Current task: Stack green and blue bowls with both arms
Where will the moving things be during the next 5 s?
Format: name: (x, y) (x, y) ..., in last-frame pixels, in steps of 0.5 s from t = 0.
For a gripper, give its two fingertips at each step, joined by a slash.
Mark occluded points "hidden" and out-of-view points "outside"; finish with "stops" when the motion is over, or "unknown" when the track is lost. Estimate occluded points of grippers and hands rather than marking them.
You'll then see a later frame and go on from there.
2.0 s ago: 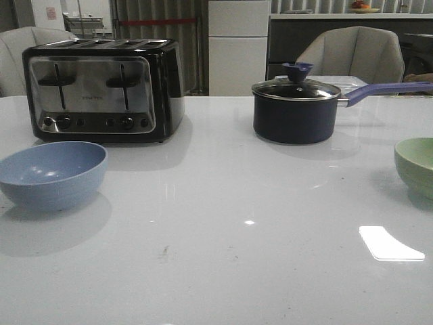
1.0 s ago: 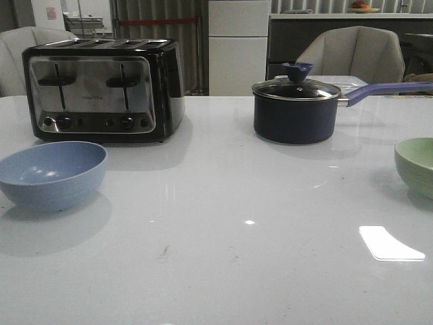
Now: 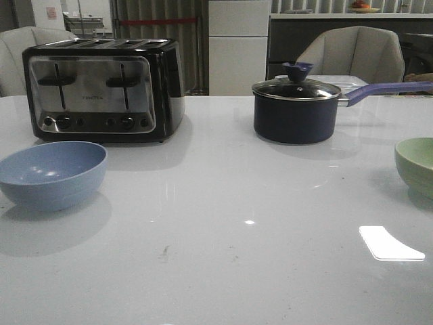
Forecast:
green bowl: (428, 169) (428, 169) (428, 169) (428, 169) (428, 169) (428, 169) (428, 169) (432, 167) (364, 177) (293, 189) (233, 199)
robot's right gripper: outside outside outside outside outside outside outside outside (407, 110)/(420, 111) (274, 150)/(285, 148) (266, 189)/(277, 187)

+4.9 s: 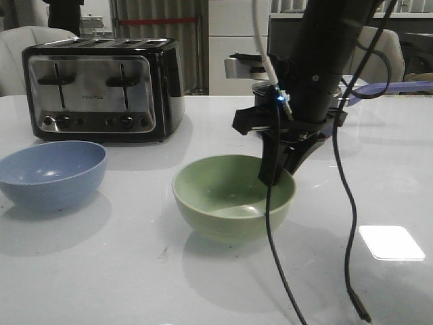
blue bowl: (51, 175) (51, 175) (51, 175) (51, 175) (51, 175) (51, 175) (51, 175) (53, 166) (58, 140) (82, 104) (224, 121)
robot's left gripper: outside outside outside outside outside outside outside/(3, 136) outside/(30, 187) (9, 179)/(20, 180) (40, 99)/(49, 100) (183, 106)/(192, 107)
robot's right gripper: (266, 186)/(277, 184) (257, 187)/(279, 183) (275, 89)/(300, 86) (422, 49)/outside outside outside stops

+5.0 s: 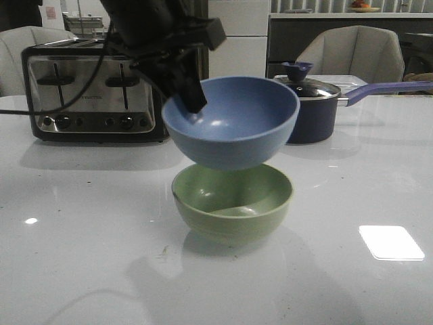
blue bowl: (231, 123) (235, 174) (232, 179) stops
robot's left gripper: (186, 111)/(194, 111) (196, 162)/(206, 163) (186, 152)/(216, 156) (126, 65)/(159, 67) outside outside outside outside outside outside outside

